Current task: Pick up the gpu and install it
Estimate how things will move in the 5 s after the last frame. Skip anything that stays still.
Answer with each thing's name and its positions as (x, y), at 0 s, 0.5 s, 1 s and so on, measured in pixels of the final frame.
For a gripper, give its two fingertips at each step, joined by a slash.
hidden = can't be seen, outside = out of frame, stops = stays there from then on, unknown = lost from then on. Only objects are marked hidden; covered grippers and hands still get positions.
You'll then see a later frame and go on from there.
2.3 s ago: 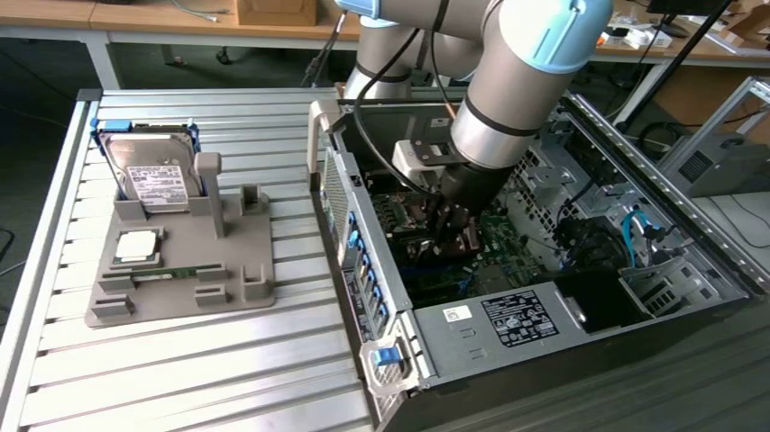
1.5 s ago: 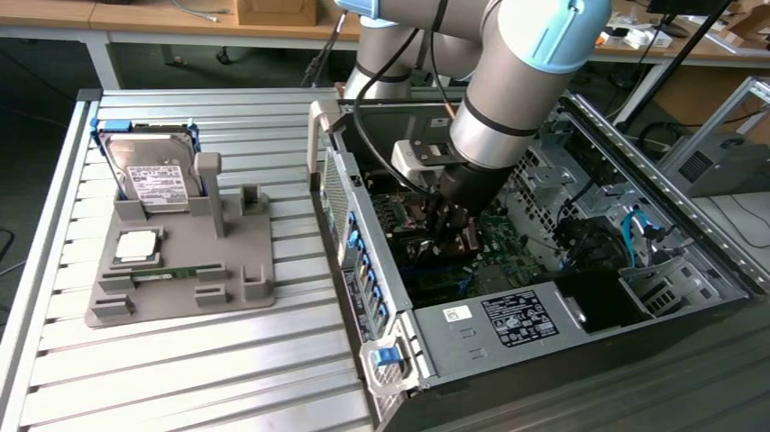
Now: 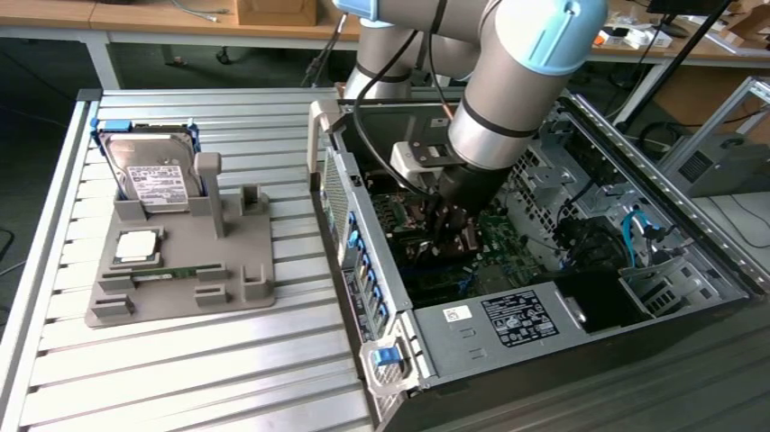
gripper: (424, 245)/(428, 256) (424, 246)/(428, 256) (424, 247)/(428, 257) (423, 248)/(427, 258) (423, 248)/(427, 258) (422, 245)/(428, 260) (420, 237)/(432, 267) (421, 233)/(434, 263) (425, 224)/(438, 255) (427, 224)/(438, 250) (429, 232)/(434, 243)

